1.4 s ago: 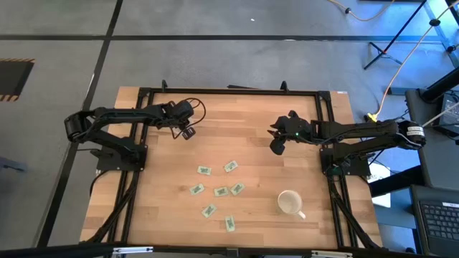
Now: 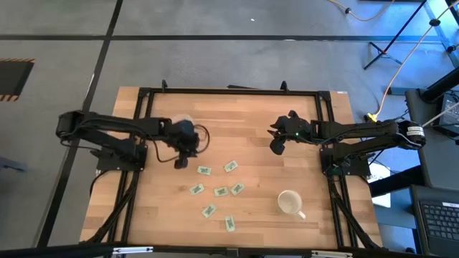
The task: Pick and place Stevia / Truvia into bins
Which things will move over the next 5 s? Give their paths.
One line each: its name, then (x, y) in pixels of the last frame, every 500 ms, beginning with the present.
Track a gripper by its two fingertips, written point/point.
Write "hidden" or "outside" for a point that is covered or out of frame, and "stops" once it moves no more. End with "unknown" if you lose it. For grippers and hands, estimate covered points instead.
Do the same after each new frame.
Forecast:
green and white sweetener packet: (204, 170) (204, 170) (204, 170) (205, 170) (204, 167) (195, 152) (184, 129) (182, 124) hidden hidden hidden
robot's left gripper: (198, 154)/(197, 157) (200, 166)/(199, 169) (200, 165)/(199, 168) (200, 166)/(200, 169) (200, 168)/(200, 168) (194, 154)/(194, 154) (175, 130)/(175, 130) (175, 126)/(175, 126) (175, 129)/(175, 129) (180, 123)/(182, 126) (200, 151)/(199, 155)

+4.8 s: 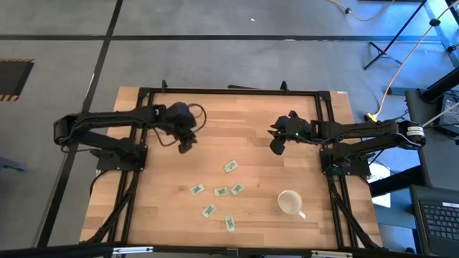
green and white sweetener packet: (196, 189) (196, 189) (196, 189) (196, 189) (198, 189) (202, 190) (201, 187) (195, 173) (187, 136) hidden hidden
robot's left gripper: (196, 138)/(197, 142) (202, 165)/(201, 170) (202, 178)/(200, 183) (203, 182)/(201, 186) (202, 183)/(199, 186) (202, 186)/(202, 187) (202, 186)/(202, 186) (200, 175)/(200, 175) (188, 130)/(188, 130) (181, 119)/(181, 119) (183, 123)/(183, 124)

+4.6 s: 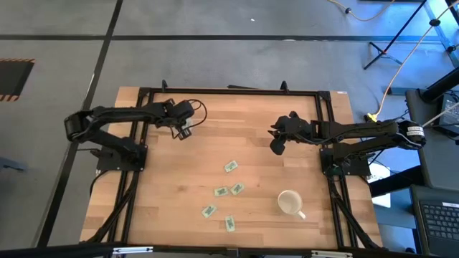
robot's left gripper: (183, 120)/(183, 120) (183, 122)/(184, 124) (184, 117)/(186, 121) (194, 119)/(195, 123) (193, 121)/(194, 126) stops
robot's right gripper: (268, 132)/(271, 127) (268, 132)/(271, 127) (256, 140)/(257, 134) (244, 153)/(244, 148) (235, 162)/(234, 156) (234, 165)/(232, 160) (233, 164)/(233, 162) (238, 162)/(238, 161) (262, 141)/(262, 141) (291, 127)/(291, 127) (297, 128)/(297, 128)

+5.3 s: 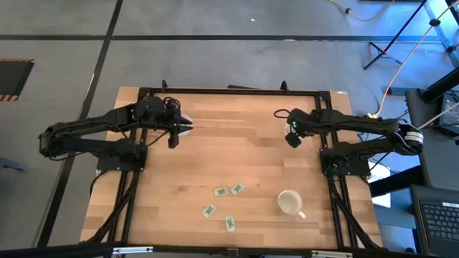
green and white sweetener packet: (237, 188) (237, 188) (237, 188) (237, 188) (237, 189) (237, 189) (237, 188) (237, 180) (237, 174) stops
robot's right gripper: (299, 130)/(299, 130) (299, 131)/(300, 130) (278, 129)/(280, 125) (255, 155)/(254, 150) (244, 175)/(243, 170) (239, 182)/(238, 178) (240, 185)/(239, 180) (241, 175)/(240, 171) (243, 169)/(243, 165) (242, 171)/(241, 167) (244, 174)/(243, 170)

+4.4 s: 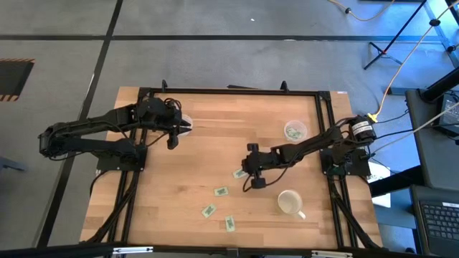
green and white sweetener packet: (240, 173) (240, 173) (240, 172) (241, 171) (241, 171) (241, 171) (241, 171) (239, 171) (241, 171) (259, 151) hidden
robot's right gripper: (242, 171)/(241, 166) (243, 174)/(243, 170) (245, 172)/(245, 172) (245, 171)/(245, 170) (246, 163)/(246, 162) (243, 169)/(242, 162) (244, 172)/(243, 166) (243, 172)/(243, 168) (242, 171)/(242, 169) (256, 153)/(256, 153) (295, 130)/(295, 130)

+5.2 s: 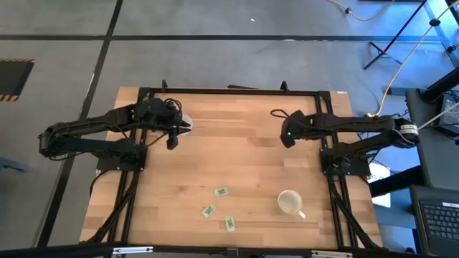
robot's left gripper: (190, 126)/(190, 130) (190, 126)/(190, 130) (190, 126)/(190, 130) (204, 140)/(204, 144) (222, 177)/(220, 181) (228, 183)/(224, 189) (230, 185)/(226, 191) (229, 184)/(226, 190) (227, 189)/(225, 193) stops
robot's right gripper: (297, 130)/(297, 129) (298, 132)/(298, 132) (296, 133)/(298, 132) (287, 125)/(294, 121) stops

